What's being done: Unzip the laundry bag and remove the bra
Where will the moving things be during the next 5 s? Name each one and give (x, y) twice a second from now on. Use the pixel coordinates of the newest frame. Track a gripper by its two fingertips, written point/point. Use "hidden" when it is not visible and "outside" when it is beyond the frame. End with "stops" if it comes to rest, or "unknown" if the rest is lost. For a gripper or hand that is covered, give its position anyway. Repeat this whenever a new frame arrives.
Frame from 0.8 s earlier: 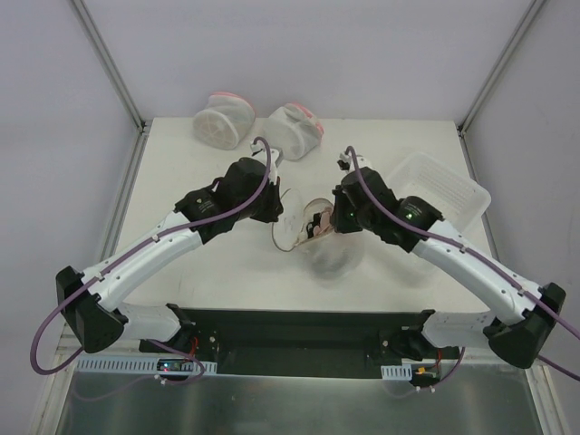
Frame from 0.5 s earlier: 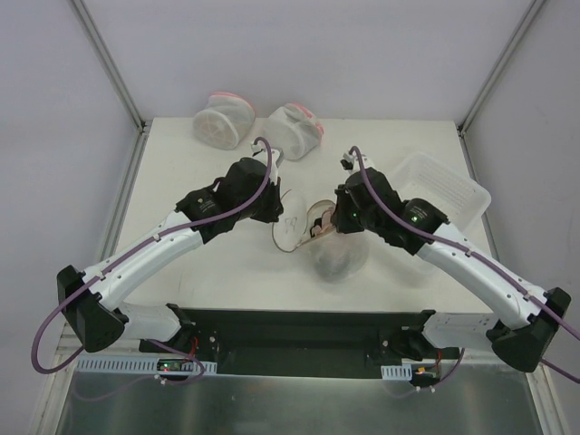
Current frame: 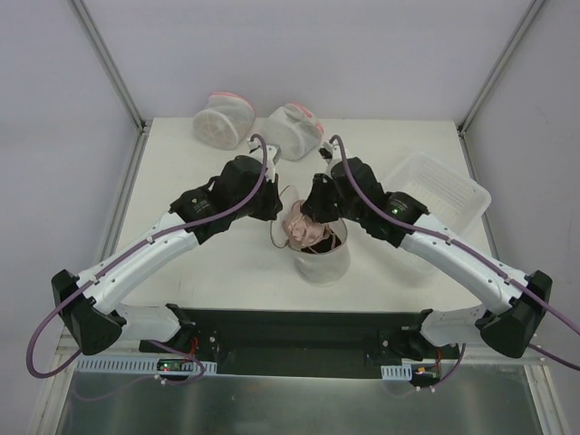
pink bra: (305, 227) (335, 205) (365, 183) (411, 161) (448, 162) (427, 208) (420, 220) stops
black bra: (321, 247) (319, 242) (318, 238) (317, 237) (317, 237) (317, 237) (317, 237) (317, 239) (317, 242) (312, 225) (319, 209)
robot's right gripper: (303, 208)/(303, 208) (318, 193)/(318, 193) (383, 152)/(383, 152) (416, 143)/(416, 143) (482, 124)/(482, 124) (418, 164)/(450, 176) (334, 200)/(347, 199) (307, 237)/(328, 232) (309, 250)/(318, 247) (316, 224)/(316, 224) (326, 207)/(327, 207)

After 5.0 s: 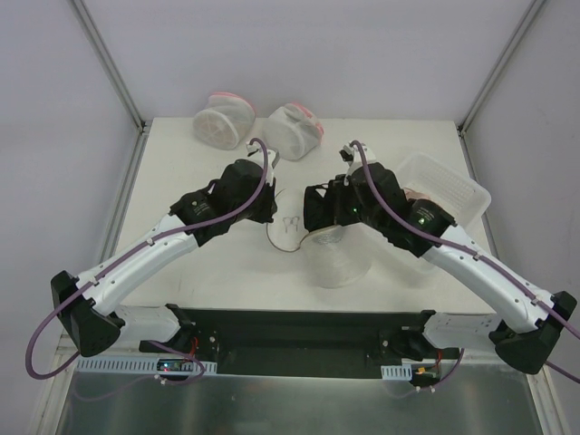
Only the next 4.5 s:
white mesh laundry bag with beige zipper: (325, 245) (315, 240) (306, 234) (300, 228) (300, 228) (272, 212) (220, 196) (193, 199) (189, 207) (184, 214)
black bra: (320, 208) (332, 188) (364, 194) (400, 219) (396, 221) stops
robot's left gripper: (276, 207)/(277, 207) (276, 207)/(277, 207) (268, 201)/(270, 202) (265, 197)/(266, 197) (265, 197)/(266, 198) (246, 187)/(247, 187) (174, 166)/(175, 166) (137, 193)/(166, 180) (172, 187)/(208, 181) (207, 205)/(241, 204)
robot's right gripper: (327, 206)/(327, 206) (332, 182)/(332, 182) (409, 169)/(410, 169) (410, 197)/(438, 210) (410, 192)/(438, 206) (398, 215)/(428, 226) (403, 218)/(434, 230) (404, 221)/(436, 233) (403, 219)/(436, 231) (395, 220)/(428, 230)

